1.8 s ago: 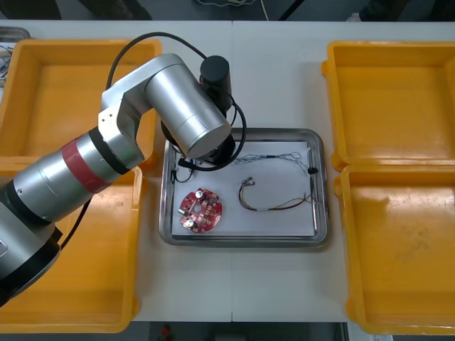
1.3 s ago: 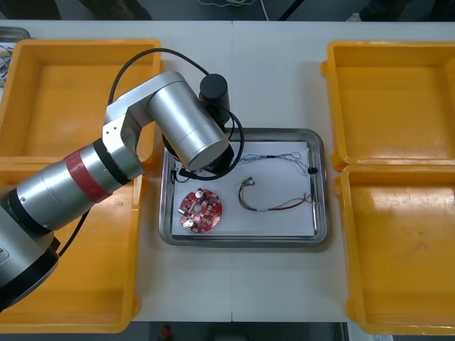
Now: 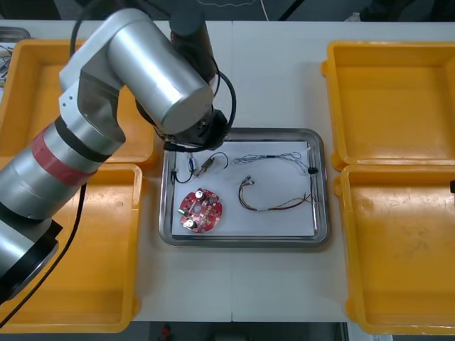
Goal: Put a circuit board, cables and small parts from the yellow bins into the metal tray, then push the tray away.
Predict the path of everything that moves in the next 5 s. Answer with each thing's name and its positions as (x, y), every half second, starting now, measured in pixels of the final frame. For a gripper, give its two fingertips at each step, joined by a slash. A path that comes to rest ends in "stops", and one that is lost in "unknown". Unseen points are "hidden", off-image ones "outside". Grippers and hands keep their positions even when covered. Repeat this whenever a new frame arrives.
robot's left gripper: (213, 142)/(189, 137) (157, 113)/(131, 113) (80, 129)/(54, 128) (48, 153)/(21, 156) (26, 186)/outside (22, 193)/outside stops
robot's right gripper: (452, 188)/outside (450, 189)/outside (448, 191)/outside (429, 192)/outside (357, 206)/(377, 190) (304, 235)/(317, 210) (269, 249)/(277, 222) (241, 258)/(244, 231) (241, 262)/(240, 237) (239, 260)/(238, 236) (238, 247)/(238, 240)

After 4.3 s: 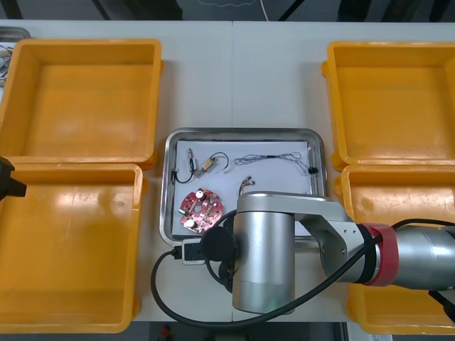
metal tray: (244, 188) (243, 186) (242, 180) (243, 157) (244, 130) (244, 107) (242, 90) (241, 76) (241, 74) stops
small yellow part with wire: (212, 164) (210, 163) (208, 158) (209, 138) (213, 111) (215, 90) (214, 73) (214, 59) (213, 57) stops
small blue part with wire: (185, 168) (183, 167) (181, 163) (183, 142) (187, 115) (189, 93) (189, 76) (189, 63) (189, 61) stops
round red circuit board: (200, 211) (199, 210) (198, 205) (200, 182) (202, 152) (202, 128) (201, 110) (201, 96) (201, 94) stops
thin grey bundled cable: (276, 161) (274, 159) (272, 153) (272, 133) (274, 110) (274, 90) (272, 74) (271, 61) (270, 58) stops
red, black and yellow cable: (274, 198) (272, 195) (271, 189) (271, 166) (271, 140) (270, 118) (268, 100) (267, 86) (266, 84) stops
robot's right gripper: (238, 261)/(236, 236) (239, 250)/(239, 241) (237, 239)/(237, 232) (238, 212)/(238, 205) (241, 181)/(241, 175) (233, 151)/(233, 146) (234, 132)/(234, 127) (233, 118)/(234, 113) (233, 118)/(234, 100) (225, 120)/(228, 98) (228, 168)/(232, 143)

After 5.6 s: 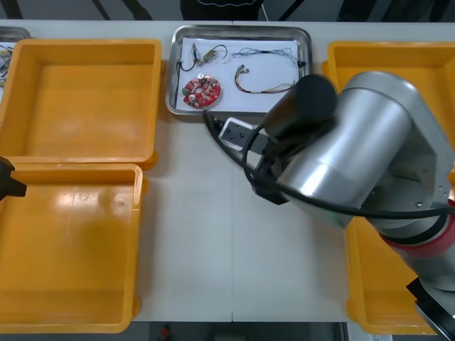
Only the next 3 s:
robot's right gripper: (264, 179)/(277, 155) (325, 164)/(344, 147) (388, 170)/(412, 160) (432, 190)/outside (438, 192)/outside stops

